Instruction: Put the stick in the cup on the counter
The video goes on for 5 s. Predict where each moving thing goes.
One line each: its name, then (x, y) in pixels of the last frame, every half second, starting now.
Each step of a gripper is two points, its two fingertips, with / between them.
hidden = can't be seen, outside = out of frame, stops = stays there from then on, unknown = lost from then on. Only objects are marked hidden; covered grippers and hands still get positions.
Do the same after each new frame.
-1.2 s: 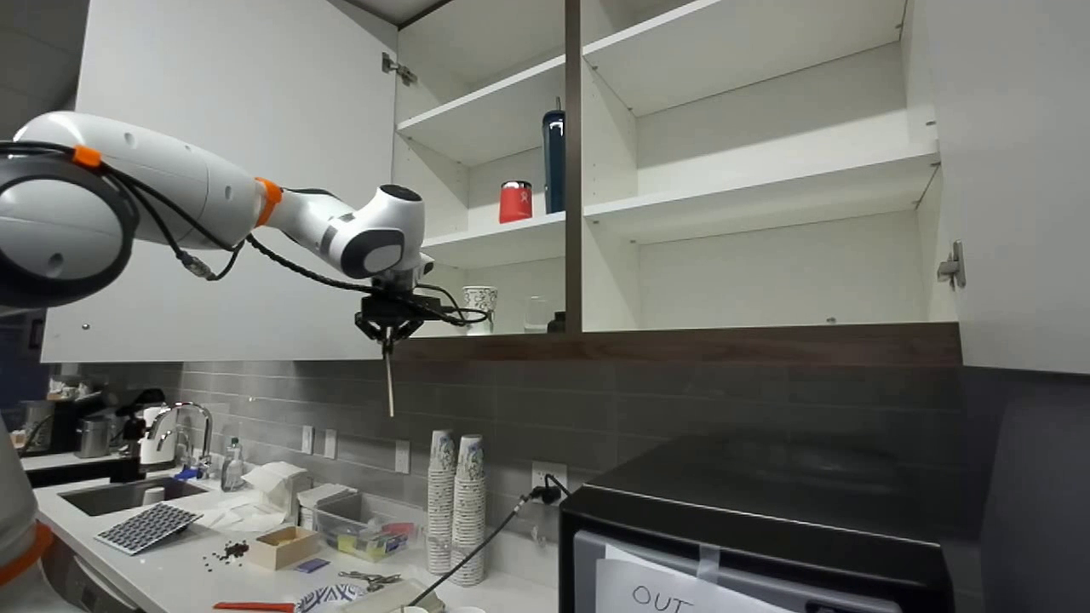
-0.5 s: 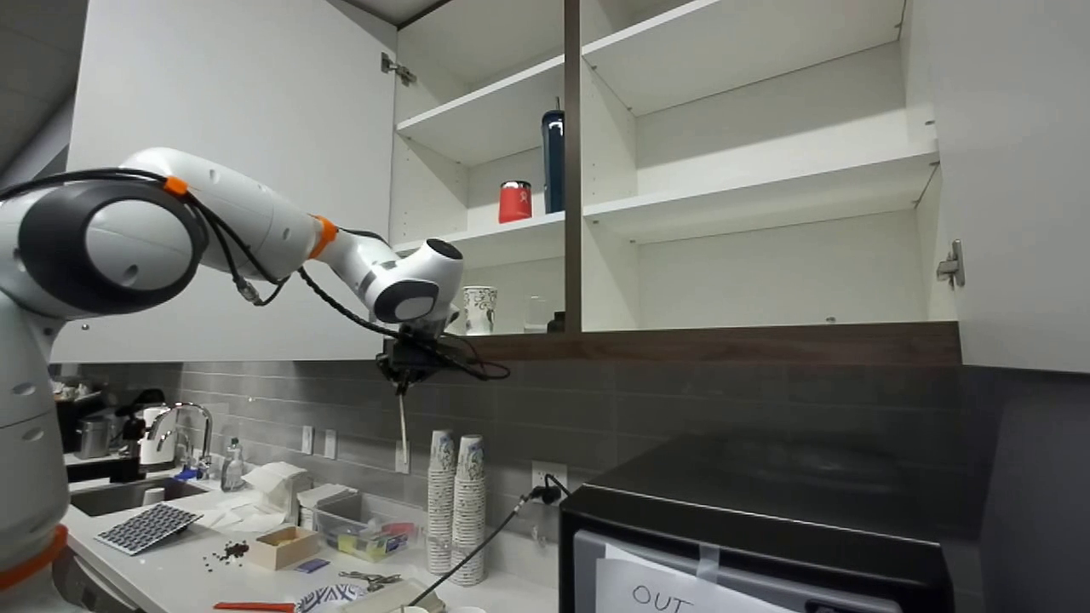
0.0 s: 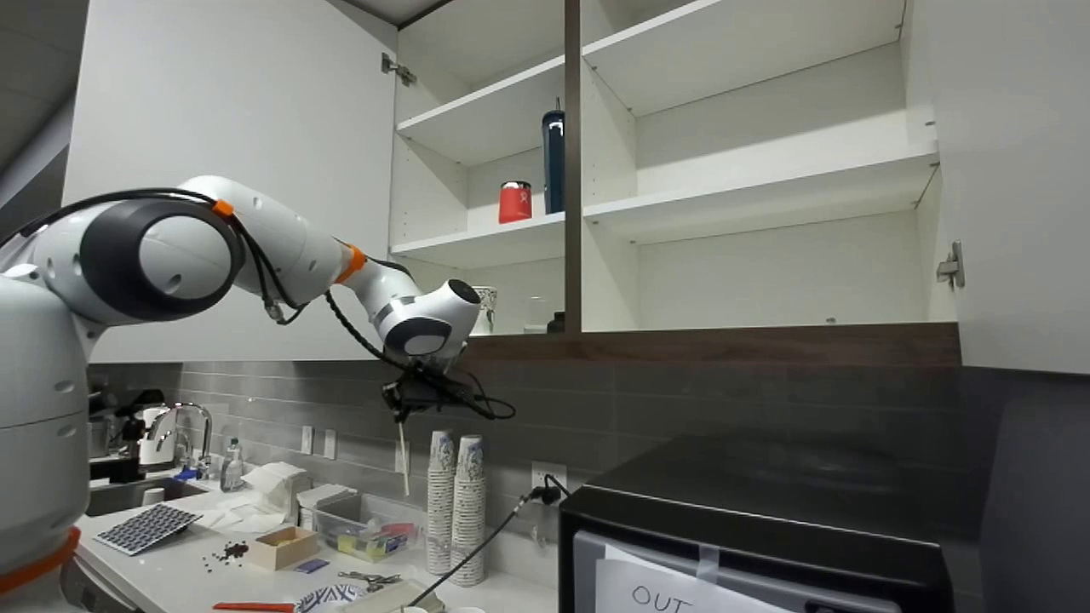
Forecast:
pale wooden stick: (404, 456) (404, 458) (409, 475) (414, 493) (419, 509) (429, 530) (447, 557) (449, 569) (447, 579) (446, 586) (447, 601)
gripper: (401, 423)/(398, 422) (401, 423)/(398, 423) (410, 458)/(407, 458) (411, 472)/(408, 473) (411, 469)/(408, 470) (433, 484)/(430, 484) (449, 509)/(446, 509) (451, 518)/(448, 519) (438, 533)/(436, 533) (440, 539)/(436, 540) (454, 537)/(429, 541)

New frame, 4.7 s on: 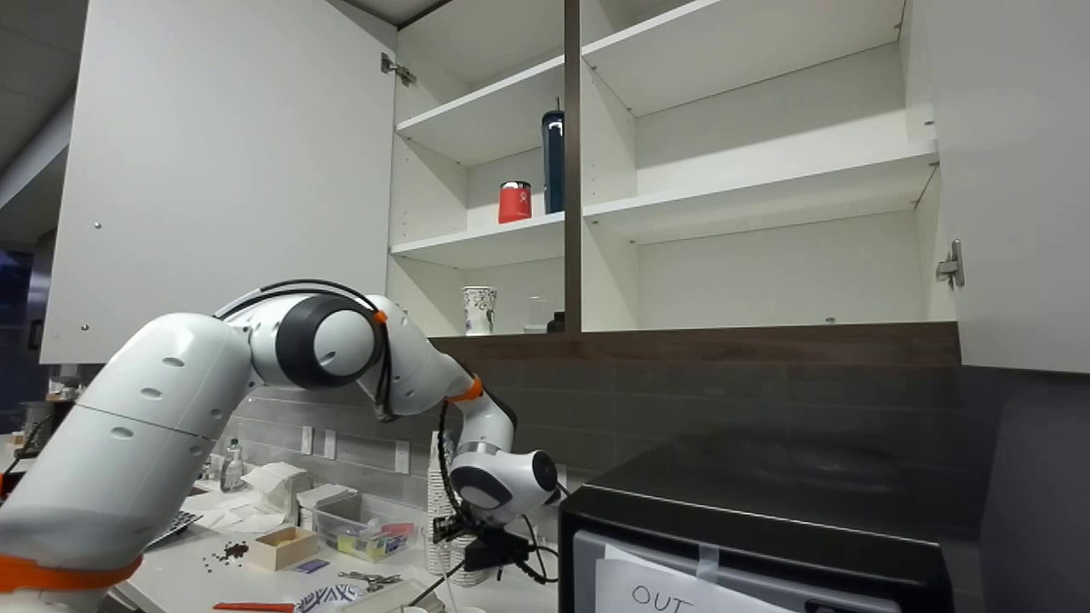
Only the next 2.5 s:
gripper: (444, 540)/(433, 541) (457, 536)/(427, 540) (456, 530)/(421, 524) (482, 524)/(444, 514) (470, 555)/(431, 539) (452, 552)/(411, 536)

